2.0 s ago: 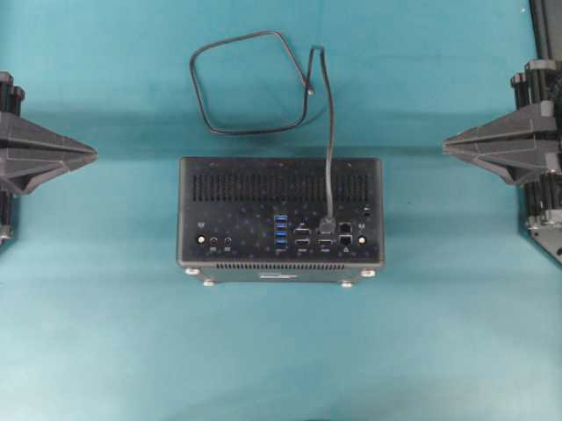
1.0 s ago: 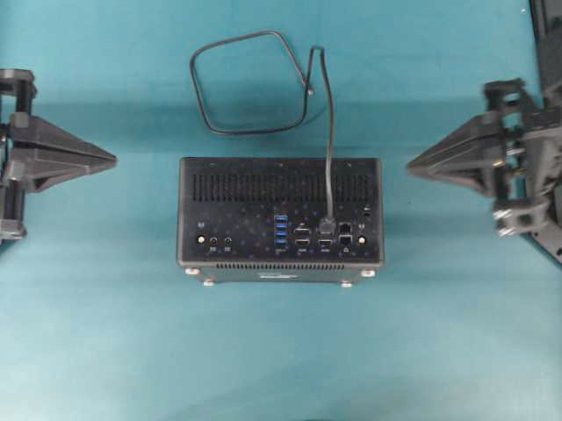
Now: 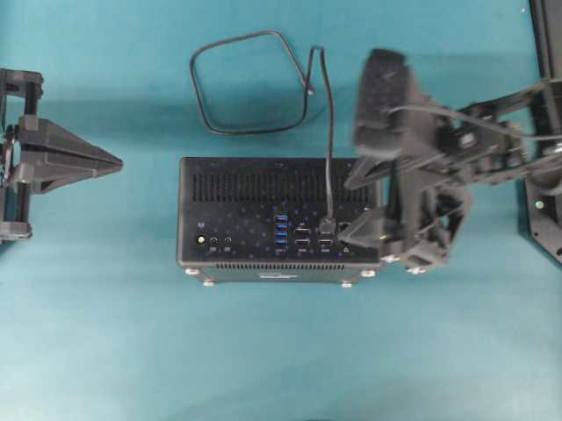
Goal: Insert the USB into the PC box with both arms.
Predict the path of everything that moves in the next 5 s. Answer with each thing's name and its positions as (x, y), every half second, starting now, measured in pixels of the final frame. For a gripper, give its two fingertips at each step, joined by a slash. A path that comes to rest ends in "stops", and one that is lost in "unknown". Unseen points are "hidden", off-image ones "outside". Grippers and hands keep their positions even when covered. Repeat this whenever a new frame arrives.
black USB cable: (268, 118) (268, 118) (268, 118) (268, 118) (268, 118) (268, 118) (267, 117) (264, 113) (260, 109) (257, 107) (255, 104)
left gripper: (122, 162)/(122, 167) (122, 164)/(122, 168) (121, 166)/(121, 170) (123, 169)/(123, 173) (126, 173)/(126, 177) (129, 176)/(129, 181) (131, 177)/(131, 181) (126, 174)/(126, 178) (124, 169)/(123, 182) (121, 159)/(118, 192) (118, 149)/(113, 201)
right gripper: (344, 185)/(339, 237) (337, 191)/(332, 240) (330, 196)/(324, 244) (326, 199)/(321, 245) (324, 199)/(319, 244) (323, 200)/(318, 243) (319, 217)/(317, 226) (312, 211)/(310, 219) (300, 206)/(298, 214) (289, 202)/(289, 210) (279, 198)/(279, 206)

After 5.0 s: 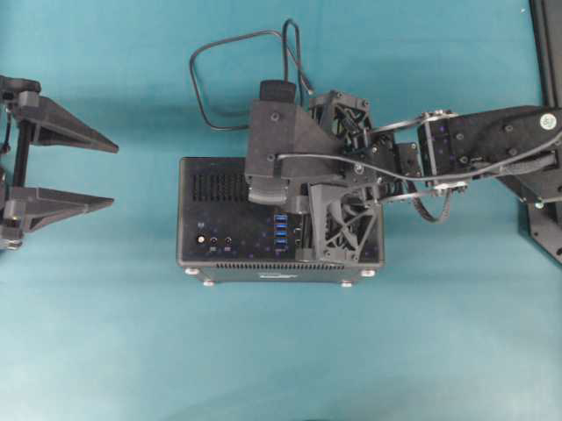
right gripper: (279, 198)/(279, 206) (280, 200)/(280, 208) (281, 209)/(281, 216) (282, 212)/(282, 220) (281, 214)/(281, 222) (281, 217)/(281, 224) (281, 216)/(281, 224) (279, 215)/(279, 223) (279, 214)/(279, 222) (280, 212)/(281, 227) (280, 201)/(284, 243)

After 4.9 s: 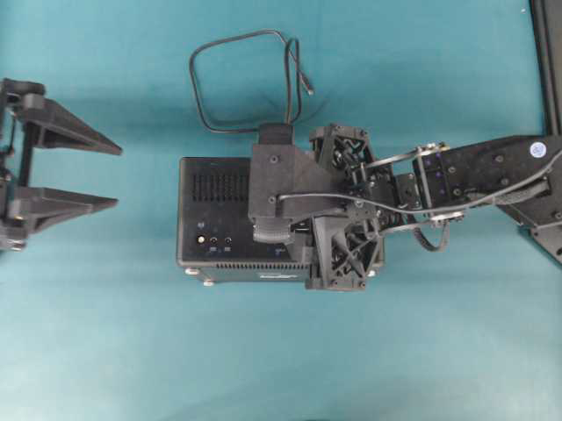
left gripper: (122, 152)/(118, 202) (115, 148)/(111, 199) (110, 146)/(105, 198) (107, 146)/(101, 197) (105, 146)/(100, 197) stops
right gripper: (280, 200)/(284, 245) (279, 206)/(281, 235) (279, 213)/(279, 227) (280, 216)/(280, 224) (281, 217)/(281, 224) (281, 215)/(281, 223) (282, 216)/(282, 224) (281, 216)/(281, 224) (281, 212)/(282, 227) (280, 204)/(284, 234) (306, 191)/(310, 228)

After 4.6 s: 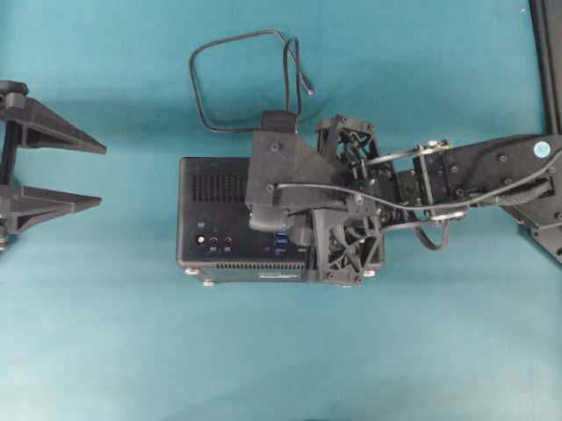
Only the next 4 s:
left gripper: (106, 151)/(101, 201) (103, 148)/(98, 200) (99, 146)/(94, 198) stops
right gripper: (280, 203)/(284, 235) (312, 188)/(316, 226) (345, 174)/(347, 217) (374, 162)/(376, 210) (393, 158)/(395, 203) (411, 154)/(413, 199) stops

